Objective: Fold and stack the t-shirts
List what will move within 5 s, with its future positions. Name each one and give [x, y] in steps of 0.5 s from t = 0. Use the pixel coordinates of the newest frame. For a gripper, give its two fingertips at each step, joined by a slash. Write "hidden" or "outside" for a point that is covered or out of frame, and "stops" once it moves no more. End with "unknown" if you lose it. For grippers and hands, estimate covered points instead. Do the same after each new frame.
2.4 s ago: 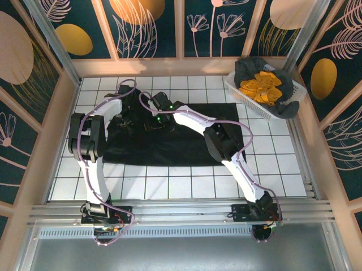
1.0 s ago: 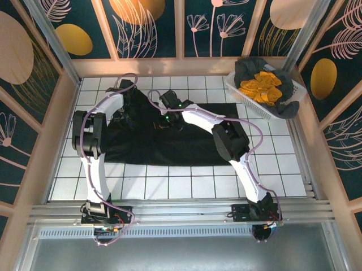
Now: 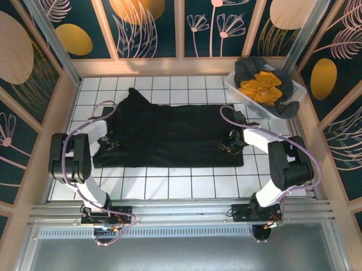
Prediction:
black t-shirt: [166, 134] [160, 144] [160, 144] [160, 144] [160, 144] [160, 144] [160, 144] [160, 144] [160, 143] [160, 146] [160, 153]
robot's left gripper: [111, 148]/[116, 145] [101, 157]/[107, 151] [108, 98]/[113, 90] [125, 96]/[131, 90] [126, 96]/[129, 93] [126, 99]/[126, 99] [121, 88]/[121, 88] [123, 90]/[123, 90] [120, 90]/[120, 90] [107, 101]/[107, 101] [100, 131]/[100, 131]
robot's right gripper: [223, 147]/[228, 150] [218, 160]/[225, 164] [213, 114]/[221, 118] [214, 106]/[222, 110] [214, 108]/[221, 112] [216, 110]/[223, 114] [227, 110]/[232, 116] [229, 115]/[234, 120] [231, 116]/[231, 116] [234, 116]/[234, 116] [238, 133]/[238, 133]

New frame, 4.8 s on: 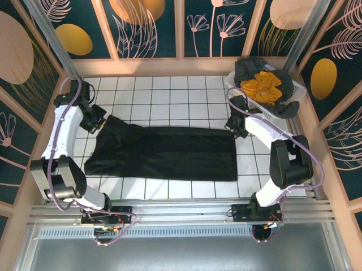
black t-shirt: [159, 152] [160, 154] [160, 155] [160, 157] [160, 157] [160, 150] [161, 139] [161, 134] stops
robot's left gripper: [102, 124]/[102, 124] [103, 146]/[103, 146] [101, 154]/[101, 154] [100, 155]/[100, 155] [93, 158]/[99, 148] [108, 141]/[111, 137] [104, 123]/[109, 118] [133, 133]/[137, 132] [135, 143]/[140, 143] [135, 146]/[138, 146] [136, 141]/[136, 141]
robot's right gripper: [236, 130]/[236, 130] [238, 137]/[238, 137] [237, 146]/[237, 146] [238, 145]/[238, 145] [234, 145]/[240, 149] [230, 144]/[231, 145] [222, 119]/[224, 121] [205, 116]/[212, 120] [203, 123]/[209, 127] stops

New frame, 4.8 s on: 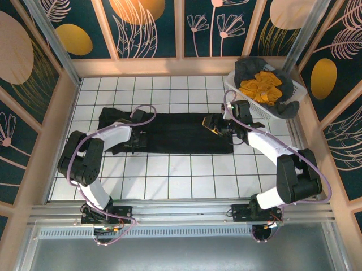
black t-shirt: [161, 133] [161, 133] [161, 133] [161, 133] [161, 133] [161, 133] [161, 133] [161, 133] [161, 133] [163, 128] [174, 123]
robot's left gripper: [136, 143]/[136, 143] [137, 139]/[137, 139] [143, 142]/[143, 142] [140, 142]/[145, 142] [105, 133]/[113, 129] [108, 138]/[114, 135] [110, 136]/[110, 136] [107, 125]/[107, 125] [108, 132]/[114, 128] [120, 141]/[124, 137] [135, 102]/[138, 98]
robot's right gripper: [203, 123]/[209, 127] [203, 123]/[209, 127] [204, 124]/[209, 128] [204, 125]/[210, 129] [196, 129]/[202, 132] [195, 128]/[201, 132] [194, 128]/[201, 131] [196, 127]/[202, 131] [221, 116]/[225, 118] [224, 122]/[227, 123] [218, 156]/[221, 158]

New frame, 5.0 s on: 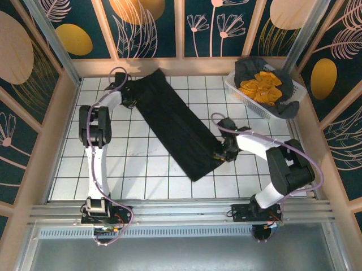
black t-shirt: [174, 123] [180, 131] [182, 132] [182, 132] [182, 132] [181, 132] [181, 132] [181, 124] [181, 117] [180, 115] [180, 108]
robot's left gripper: [136, 101]/[139, 98] [159, 93]/[164, 88] [153, 136]/[161, 132] [162, 182]/[171, 181] [158, 182]/[168, 181] [163, 186]/[168, 185] [161, 192]/[161, 192] [164, 159]/[164, 159] [162, 132]/[162, 132] [152, 128]/[161, 121] [157, 152]/[164, 144]
robot's right gripper: [217, 157]/[221, 158] [187, 168]/[196, 170] [204, 170]/[214, 172] [205, 179]/[214, 180] [207, 180]/[207, 180] [206, 181]/[206, 181] [206, 190]/[206, 190] [203, 155]/[203, 155] [201, 128]/[201, 128] [200, 116]/[210, 121] [200, 142]/[211, 148]

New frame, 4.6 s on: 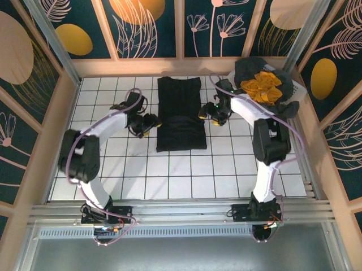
black t-shirt: [180, 115] [180, 107] [179, 99] [177, 95] [178, 124] [178, 118] [176, 113] [178, 110] stops
robot's left gripper: [149, 133]/[158, 126] [157, 152]/[165, 145] [161, 146]/[161, 146] [157, 104]/[157, 104] [154, 161]/[154, 161] [154, 121]/[154, 121] [158, 97]/[158, 97] [150, 97]/[156, 89] [178, 131]/[182, 120] [183, 131]/[186, 121] [182, 123]/[182, 123]
robot's right gripper: [202, 117]/[212, 122] [199, 144]/[209, 150] [202, 141]/[202, 141] [202, 103]/[202, 103] [200, 158]/[200, 158] [203, 123]/[203, 123] [199, 98]/[199, 98] [203, 89]/[209, 95] [209, 103]/[216, 110] [216, 103]/[222, 111] [219, 103]/[224, 110]

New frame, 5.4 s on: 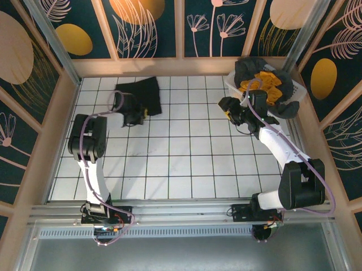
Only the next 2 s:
black t-shirt: [138, 99] [107, 93] [101, 95] stops
robot's left gripper: [146, 113]/[146, 113] [110, 107]/[110, 107] [105, 110]/[106, 107] [91, 92]/[100, 74] [77, 139]/[95, 126]
robot's right gripper: [219, 104]/[225, 111] [218, 103]/[224, 111] [217, 100]/[223, 107] [227, 85]/[237, 97] [255, 118]/[273, 128]

